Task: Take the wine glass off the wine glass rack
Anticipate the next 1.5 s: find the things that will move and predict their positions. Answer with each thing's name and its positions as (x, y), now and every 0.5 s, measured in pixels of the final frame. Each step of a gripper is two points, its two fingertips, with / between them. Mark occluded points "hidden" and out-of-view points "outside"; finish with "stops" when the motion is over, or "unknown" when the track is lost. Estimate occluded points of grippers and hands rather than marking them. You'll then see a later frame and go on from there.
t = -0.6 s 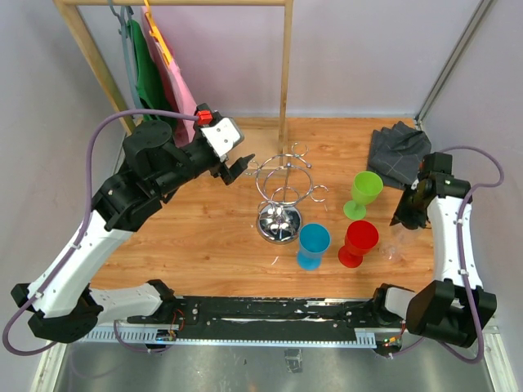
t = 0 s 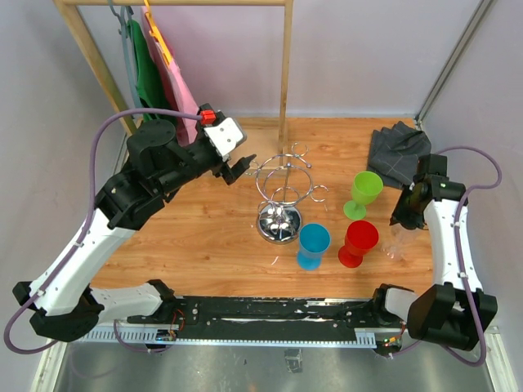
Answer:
robot's left gripper: (234, 121)/(256, 153) (232, 123)/(255, 156) (212, 115)/(239, 141) (195, 159)/(219, 167)
robot's right gripper: (394, 224)/(398, 226) (388, 219)/(407, 228) (398, 179)/(432, 195) (403, 184)/(435, 201)

